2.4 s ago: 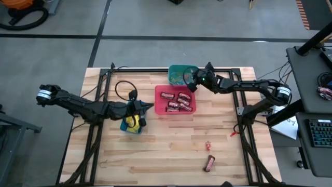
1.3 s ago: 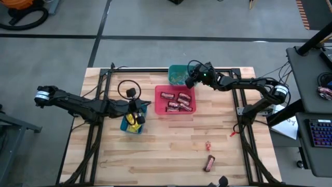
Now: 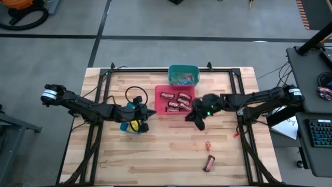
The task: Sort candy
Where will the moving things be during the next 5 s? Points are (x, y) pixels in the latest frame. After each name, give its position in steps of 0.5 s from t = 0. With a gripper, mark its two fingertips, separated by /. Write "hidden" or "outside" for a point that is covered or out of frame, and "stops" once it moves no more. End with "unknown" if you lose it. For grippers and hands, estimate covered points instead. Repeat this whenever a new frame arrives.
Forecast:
brown wrapped chocolate bar: (209, 163) (209, 163) (209, 163) (209, 163) hidden hidden hidden (185, 141) (174, 103) (174, 100) (175, 97)
robot's left gripper: (156, 112)/(156, 112) (157, 112)/(157, 112) (158, 113)/(158, 113) (162, 123)/(162, 123) (162, 123)/(162, 123) (162, 123)/(162, 123) (162, 123)/(162, 123) (152, 117)/(152, 117) stops
robot's right gripper: (184, 118)/(185, 117) (194, 141)/(194, 139) (205, 150)/(205, 148) (214, 159)/(212, 155) (216, 163)/(212, 155) (212, 165)/(207, 158) (210, 162)/(208, 160) (190, 143)/(189, 140) (180, 99)/(180, 97) (177, 95)/(178, 93) (175, 94)/(176, 91)

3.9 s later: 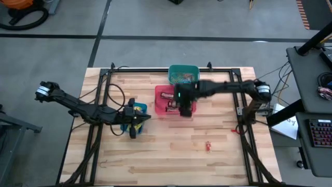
brown wrapped chocolate bar: (174, 104) (174, 101) (175, 98) (175, 95) stops
robot's right gripper: (180, 106)/(180, 104) (177, 94)/(178, 92) (176, 95)/(177, 92) (175, 95)/(176, 92) (174, 96)/(175, 93) (179, 99)/(180, 97) (187, 122)/(189, 117) (202, 143)/(205, 138) (207, 150)/(211, 147) (206, 151)/(208, 150) (205, 148)/(205, 148)

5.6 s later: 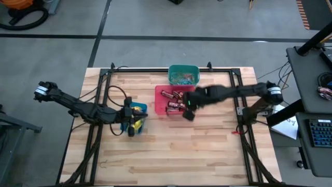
robot's left gripper: (148, 115)/(148, 115) (146, 114)/(146, 114) (146, 114)/(146, 114) (145, 114)/(145, 114) (140, 113)/(140, 113) (138, 109)/(138, 109) (132, 112)/(132, 112) (132, 119)/(132, 119) (133, 120)/(133, 120) stops
robot's right gripper: (188, 107)/(188, 107) (179, 71)/(179, 70) (177, 72)/(178, 72) (173, 73)/(177, 69) (174, 91)/(175, 86) (190, 102)/(190, 97) (197, 104)/(197, 99) (202, 105)/(203, 101) (202, 105)/(203, 101) (206, 112)/(206, 108) (210, 112)/(210, 107)

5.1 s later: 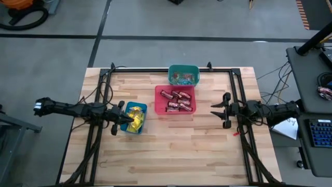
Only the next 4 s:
robot's right gripper: (210, 112)/(210, 108) (210, 116)/(210, 112) (220, 132)/(218, 128) (211, 98)/(212, 96) (210, 101)/(212, 97) stops

